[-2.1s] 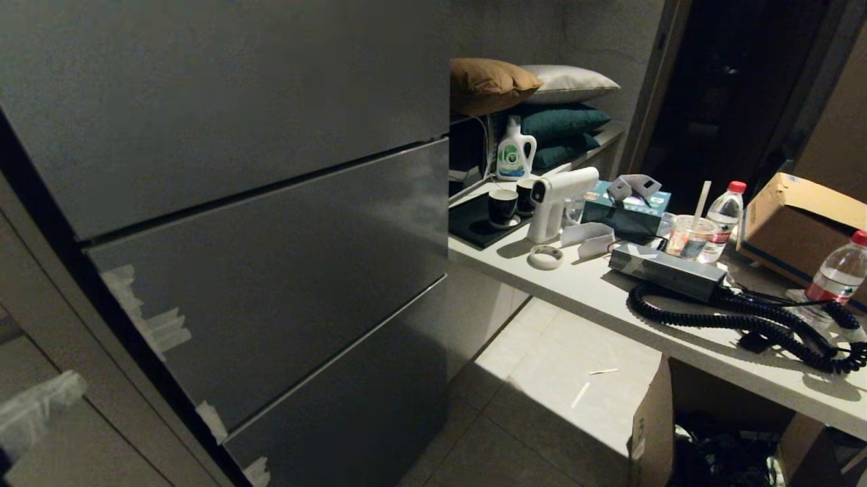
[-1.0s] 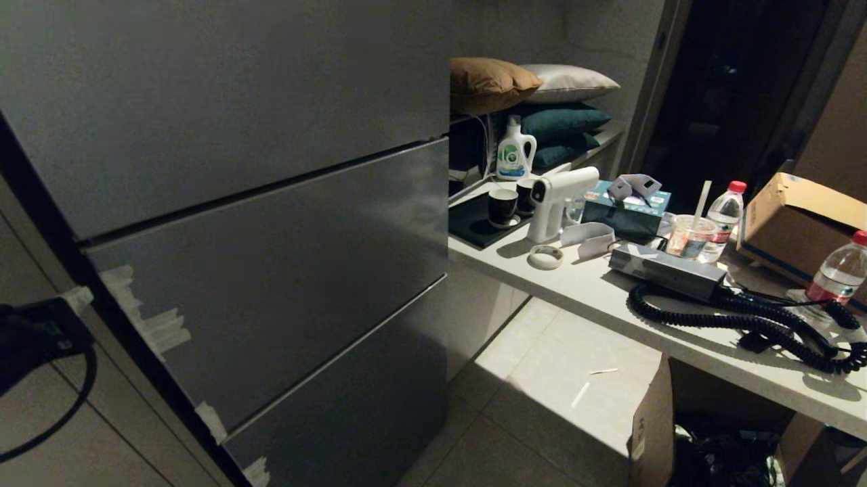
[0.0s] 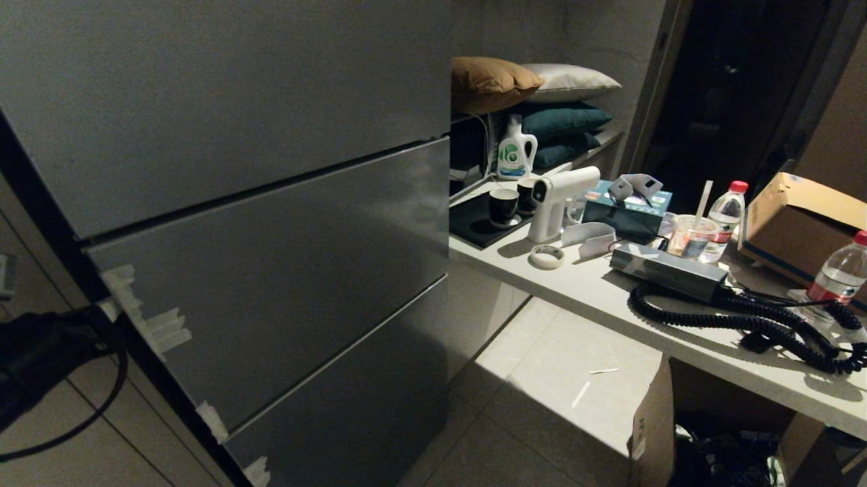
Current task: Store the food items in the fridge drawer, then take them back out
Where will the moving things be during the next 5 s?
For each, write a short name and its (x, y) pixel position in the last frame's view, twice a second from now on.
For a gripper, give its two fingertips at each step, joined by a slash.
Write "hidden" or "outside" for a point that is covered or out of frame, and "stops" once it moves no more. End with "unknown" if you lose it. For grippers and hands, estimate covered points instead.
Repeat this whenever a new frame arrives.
grey fridge door: (297, 268) (303, 282) (310, 296) (386, 329) (540, 313) (594, 262) (595, 253) (593, 259) stops
robot's left gripper: (134, 298)/(136, 297) (151, 315)/(153, 315) (174, 346)/(176, 346) (202, 417)/(204, 420) (108, 449)/(108, 451) (52, 449)/(56, 449) outside outside outside outside outside

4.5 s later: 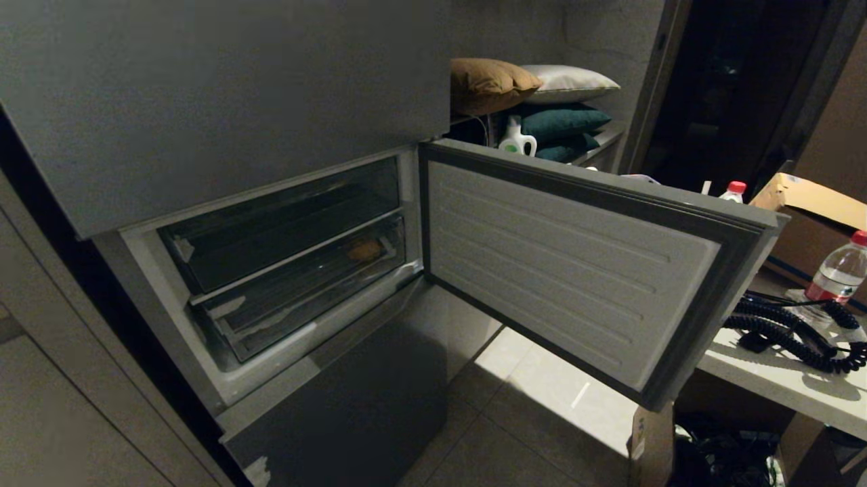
grey fridge door: (593, 261) (592, 261) (590, 261) (622, 261) (648, 261) (687, 268) (779, 291) (827, 308) hidden hidden hidden
clear plastic fridge drawer: (302, 284) (300, 285) (297, 286) (325, 288) (348, 287) (384, 284) (478, 280) (604, 296) (709, 322) (761, 330) (765, 311)
brown bread roll: (364, 250) (363, 251) (361, 251) (383, 253) (401, 252) (433, 251) (523, 253) (645, 277) (754, 308) (814, 318) (826, 300)

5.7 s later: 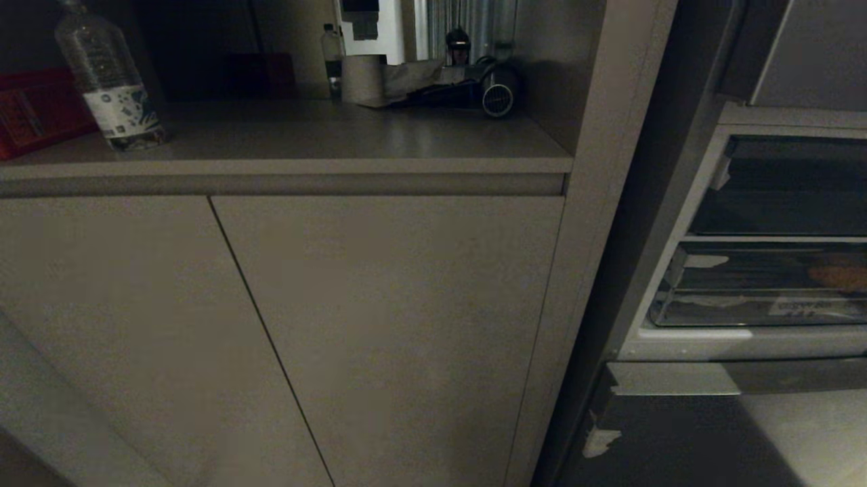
robot's right gripper: outside outside (835, 430)/outside (711, 342)/(756, 327) (710, 301)/(775, 295) (695, 292)/(762, 288) (674, 291)/(738, 288) (668, 288)/(732, 286) (666, 282)/(730, 281) (661, 279)/(724, 278) (666, 280)/(715, 279)

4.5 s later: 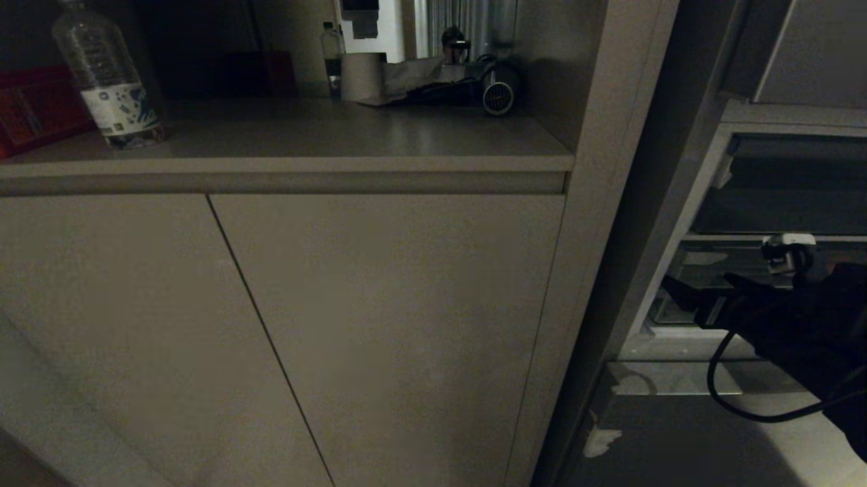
clear plastic fridge drawer: (772, 284) (772, 284) (772, 284) (775, 288) (779, 297) (782, 308) stops
robot's right gripper: (661, 279)/(723, 278) (668, 280)/(713, 280) (685, 283)/(686, 283) (688, 288)/(689, 288) (726, 319)/(728, 319) (791, 358)/(802, 357) (831, 356)/outside (815, 309)/outside (773, 268)/(775, 268) (741, 253)/(743, 253) (737, 265)/(739, 266)

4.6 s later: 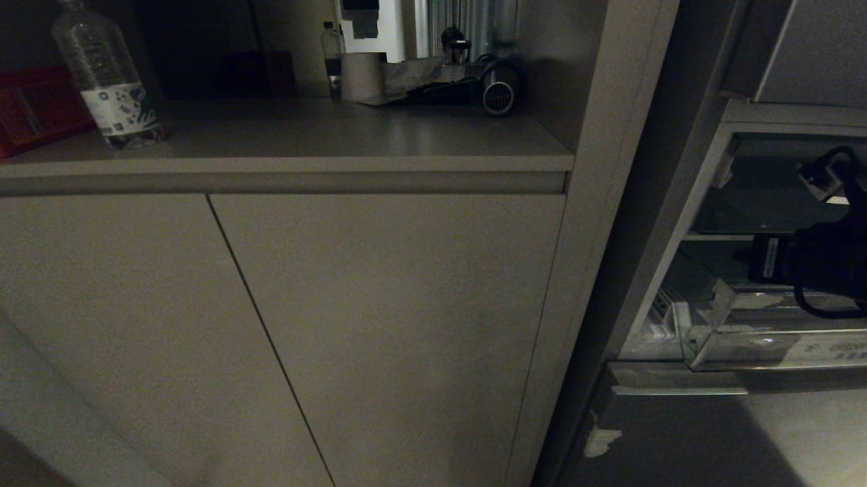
clear plastic fridge drawer: (783, 310) (784, 313) (786, 317) (789, 330) (795, 346) (800, 359) stops
green bell pepper: (790, 253) (795, 256) (799, 260) (818, 272) (842, 289) (859, 310) stops
robot's right gripper: (738, 254)/(740, 254) (740, 271)/(742, 271) (770, 286)/(772, 286) (822, 316)/(824, 316) (854, 348)/(856, 348) outside outside outside outside outside outside

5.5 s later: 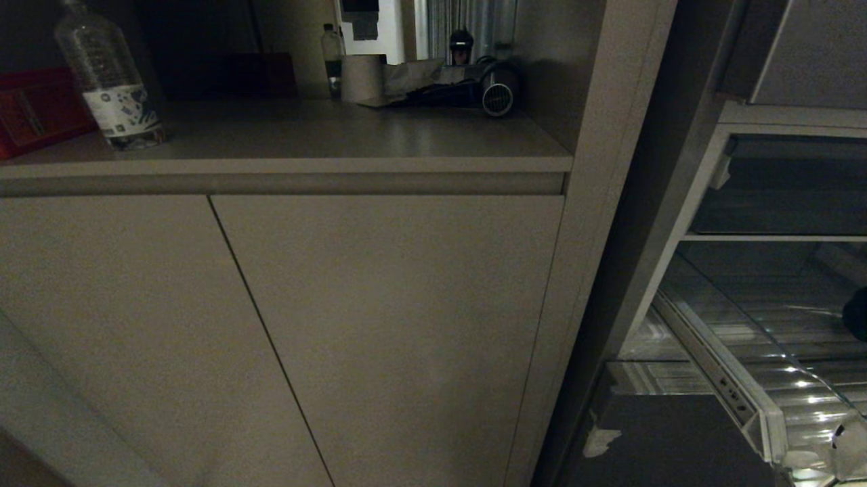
clear plastic fridge drawer: (801, 361) (792, 374) (778, 399) (773, 406) (768, 413) (764, 419) (759, 419) (754, 419) (747, 419) (730, 419) (726, 419)
green bell pepper: (862, 314) (856, 331) (839, 361) (829, 371) (820, 381) (811, 391) (803, 390) (795, 390) (785, 390) (761, 391) (757, 391)

